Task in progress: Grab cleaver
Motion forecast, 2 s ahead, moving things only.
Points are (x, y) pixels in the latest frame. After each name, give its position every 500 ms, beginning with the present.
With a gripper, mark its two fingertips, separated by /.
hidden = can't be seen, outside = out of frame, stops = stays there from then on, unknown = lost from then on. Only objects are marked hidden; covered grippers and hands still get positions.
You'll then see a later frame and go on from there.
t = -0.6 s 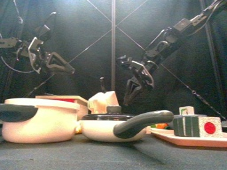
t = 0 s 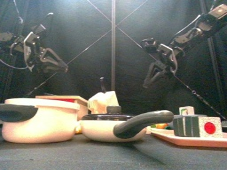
left gripper: (66, 71)/(68, 67) (54, 84)/(57, 80) (49, 91)/(53, 87) (49, 95)/(54, 91) (49, 98)/(54, 96)
right gripper: (146, 88)/(144, 86) (153, 92)/(150, 90) (155, 94)/(153, 92) stops

